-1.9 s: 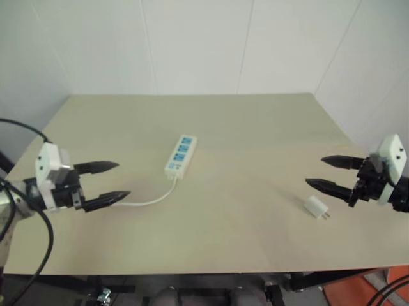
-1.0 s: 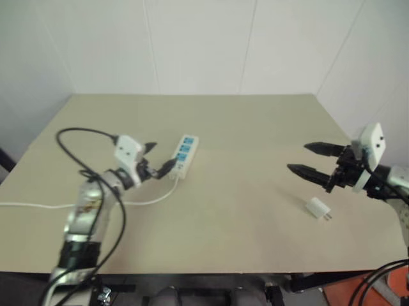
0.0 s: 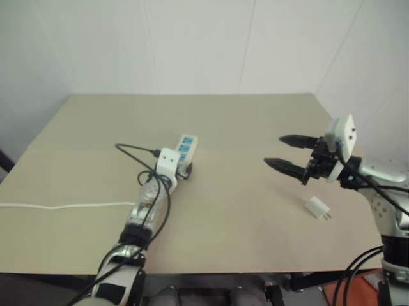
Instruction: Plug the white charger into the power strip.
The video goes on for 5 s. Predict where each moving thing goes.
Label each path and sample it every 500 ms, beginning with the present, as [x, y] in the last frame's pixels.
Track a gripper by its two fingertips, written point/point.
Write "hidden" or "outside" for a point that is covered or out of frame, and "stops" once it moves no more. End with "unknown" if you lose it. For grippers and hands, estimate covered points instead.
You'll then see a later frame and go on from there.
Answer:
white power strip with blue sockets: [182, 157] [182, 157] [188, 160] [199, 164] [211, 174] [221, 210] [221, 216] stops
left gripper: [171, 157]/[192, 163] [168, 164]/[190, 169] [173, 167]/[193, 174] [182, 169]/[199, 179] [190, 172]/[204, 190] [195, 197]/[204, 224] [197, 204]/[204, 230] stops
right gripper: [279, 138]/[264, 159] [278, 138]/[263, 159] [278, 137]/[263, 159] [277, 136]/[262, 158] [280, 135]/[265, 157] [291, 141]/[274, 161] [312, 148]/[291, 160] [311, 175]/[296, 184] [315, 189]/[302, 196] [315, 197]/[302, 205] [315, 201]/[301, 209]

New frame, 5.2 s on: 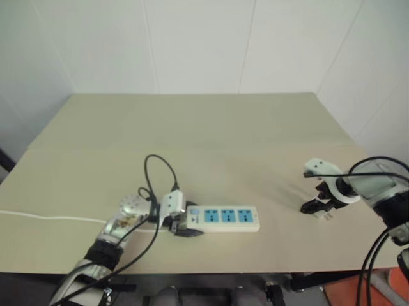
white charger: [318, 208] [318, 208] [316, 208] [270, 165] [237, 169] [219, 185] [209, 196] [205, 200] [204, 203] stops
right gripper: [315, 201]/[300, 210] [314, 201]/[299, 210] [309, 201]/[299, 208] [266, 155]/[256, 160] [232, 158]/[226, 165] [213, 174]/[209, 183] [203, 186]/[200, 196] [198, 191]/[195, 201] [196, 194]/[194, 205] [197, 196]/[194, 207] [199, 196]/[196, 208]

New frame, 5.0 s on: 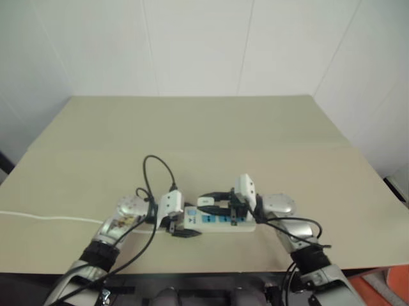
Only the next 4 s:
left gripper: [196, 207]/[202, 233] [196, 207]/[203, 233] [195, 207]/[201, 233] [194, 207]/[200, 233] [193, 207]/[200, 233] [191, 207]/[198, 234] [191, 206]/[198, 233] [186, 198]/[190, 226] [159, 189]/[166, 217]
right gripper: [199, 196]/[196, 208] [204, 197]/[202, 208] [203, 197]/[200, 209] [201, 198]/[198, 210] [200, 198]/[198, 210] [201, 197]/[198, 212] [211, 193]/[207, 218] [235, 193]/[231, 218] [272, 188]/[264, 213]

